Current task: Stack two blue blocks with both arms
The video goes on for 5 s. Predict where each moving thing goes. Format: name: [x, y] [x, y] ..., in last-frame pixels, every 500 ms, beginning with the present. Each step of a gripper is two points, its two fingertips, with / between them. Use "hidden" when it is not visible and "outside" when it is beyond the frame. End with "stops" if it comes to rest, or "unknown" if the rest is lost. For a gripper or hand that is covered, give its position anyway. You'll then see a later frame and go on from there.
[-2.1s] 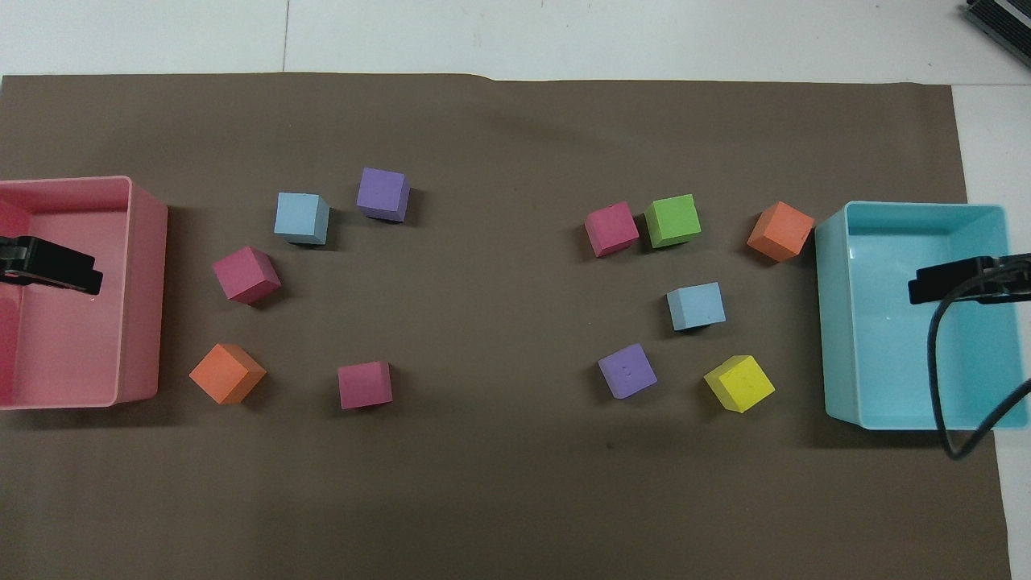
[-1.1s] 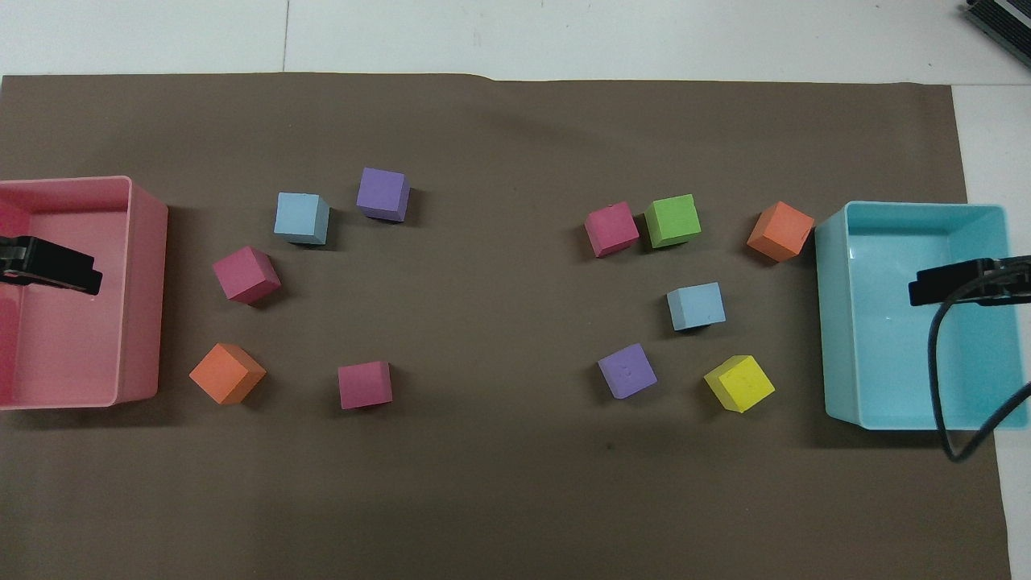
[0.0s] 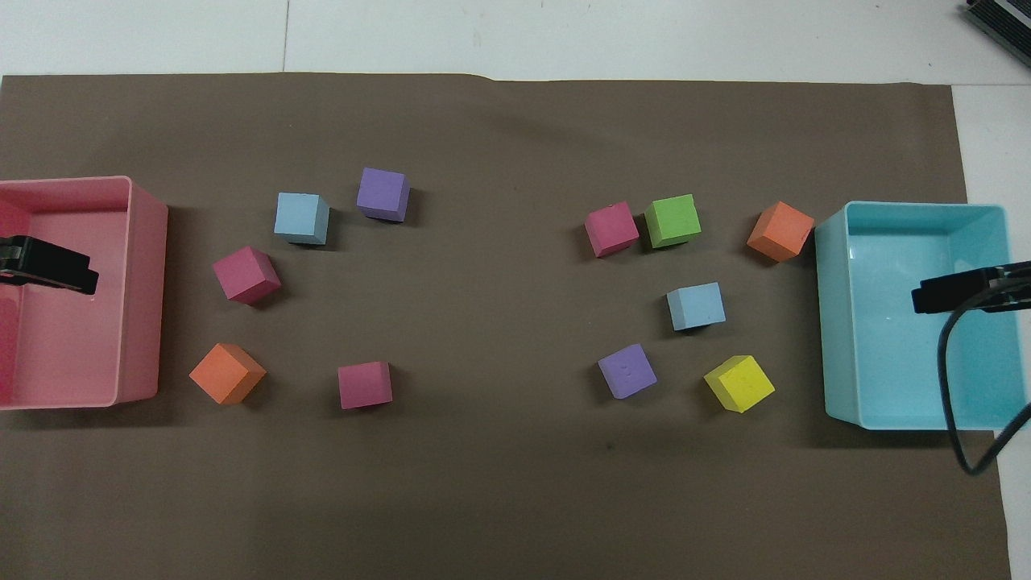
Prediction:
light blue block: [696, 306] [696, 306] [696, 306] [696, 306] [696, 306] [696, 306] [696, 306] [696, 306] [700, 297] [682, 280] [652, 264]
robot's right gripper: [1019, 292]/[922, 300] [955, 293]/[869, 301] [853, 284]/[782, 294] [768, 283]/[707, 295] [742, 303]/[685, 313] [729, 306]/[674, 317] [725, 310]/[672, 320] [714, 314]/[675, 321] [713, 303]/[678, 308] [725, 293]/[690, 298] [656, 273]/[620, 281]

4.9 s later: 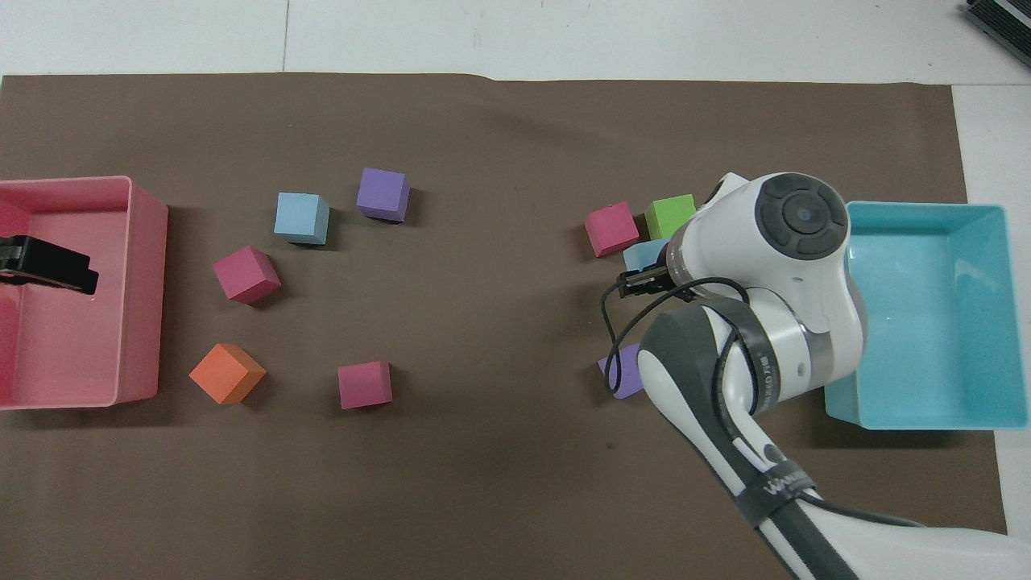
light blue block: [652, 264] hidden hidden hidden hidden hidden hidden hidden [506, 308] stops
robot's right gripper: [671, 276]/[636, 284] [564, 291]/[528, 296] [512, 306]/[478, 309] [512, 312]/[478, 312] [521, 318]/[488, 320] [522, 318]/[489, 321] [535, 304]/[478, 308] [548, 279]/[485, 277] [576, 253]/[521, 255] [575, 272]/[538, 278] [555, 296]/[552, 296]

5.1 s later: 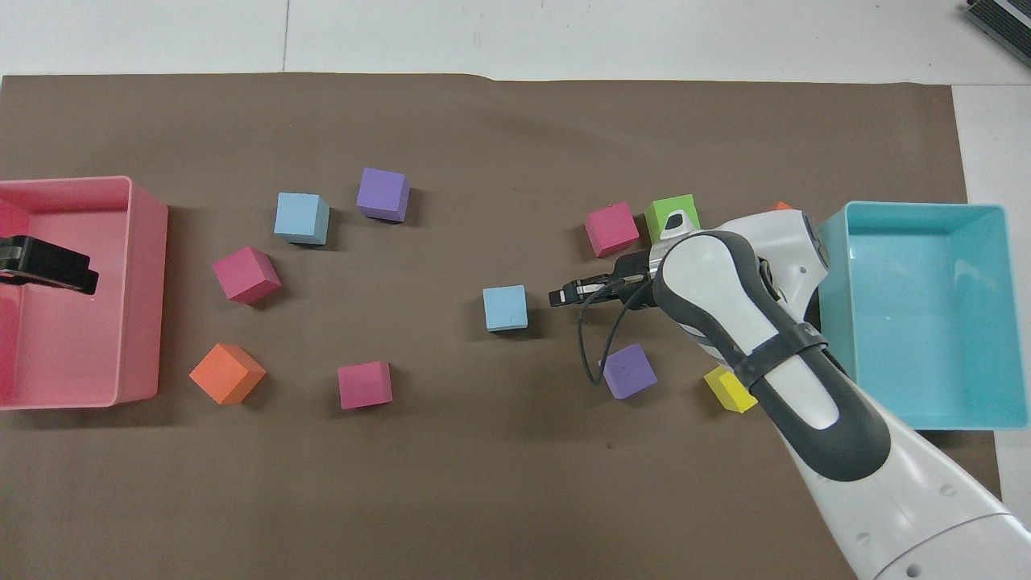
light blue block: [301, 217] [301, 217] [301, 217] [301, 217] [301, 217] [301, 217] [301, 217] [303, 217] [294, 220] [365, 243] [432, 263]
robot's left gripper: [81, 281]/outside [78, 302]/outside [108, 230]/[17, 224] [189, 203]/[113, 195] [292, 203]/[230, 197] [312, 208]/[254, 202] [330, 226]/[275, 220] [330, 223]/[281, 220] [308, 224]/[272, 222] [381, 242]/[344, 244] [466, 265]/[428, 270]

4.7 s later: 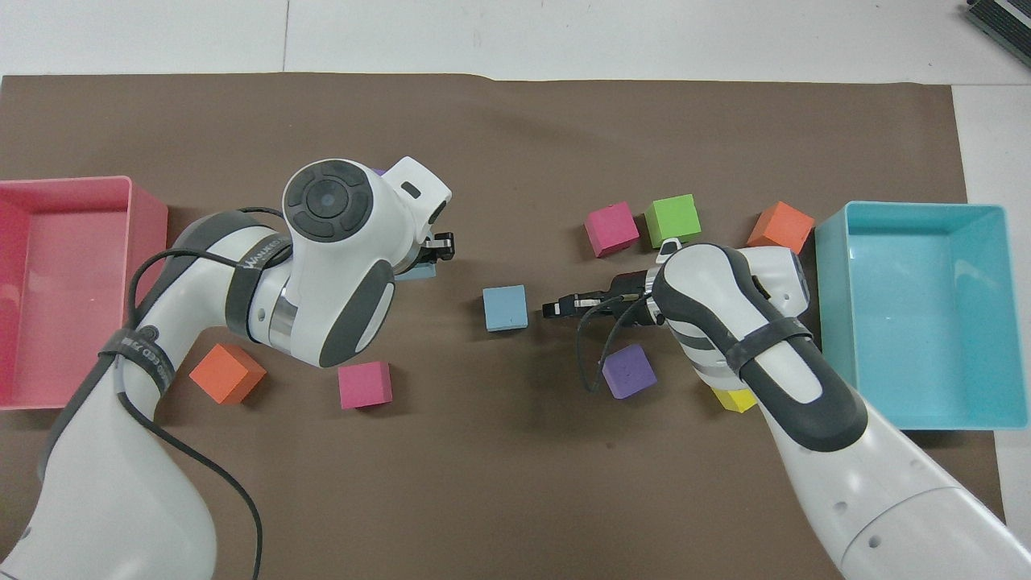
light blue block: [411, 256] [448, 267] hidden hidden hidden hidden hidden hidden hidden [506, 300] [506, 300]
robot's left gripper: [430, 253]/[392, 257] [483, 270]/[445, 276] [509, 288]/[471, 292] [514, 292]/[477, 297] [515, 296]/[478, 300] [517, 301]/[480, 305] [521, 301]/[485, 306] [524, 300]/[484, 305] [532, 298]/[475, 306] [526, 296]/[463, 306] [483, 306]/[416, 317]
robot's right gripper: [546, 310]/[545, 310] [546, 310]/[545, 310] [546, 310]/[545, 310] [546, 310]/[545, 310] [546, 310]/[545, 310] [546, 310]/[545, 310] [546, 310]/[545, 310] [546, 310]/[545, 310] [546, 310]/[545, 310] [547, 308]/[547, 308] [577, 293]/[567, 295]

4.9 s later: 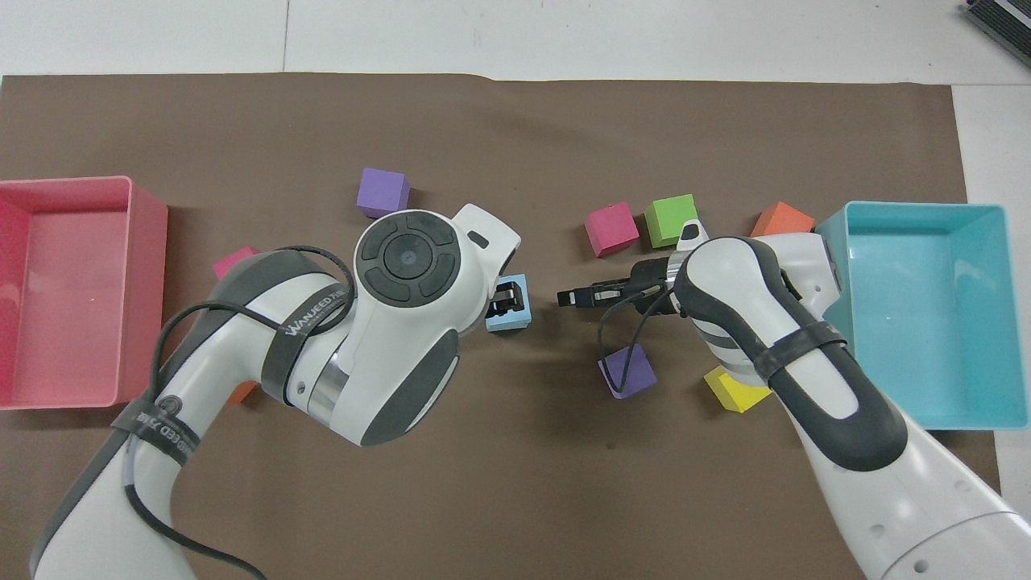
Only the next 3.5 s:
robot's left gripper: [491, 305]/[425, 317] [374, 305]/[304, 308] [259, 277]/[180, 273] [154, 249]/[63, 244] [140, 256]/[47, 252] [138, 280]/[43, 276] [140, 293]/[46, 288] [139, 296]/[45, 291]
robot's right gripper: [568, 295]/[561, 297] [653, 269]/[609, 280] [736, 261]/[678, 269] [830, 274]/[764, 266] [923, 274]/[848, 262] [1003, 284]/[910, 280] outside/[934, 283] [1025, 302]/[927, 301]

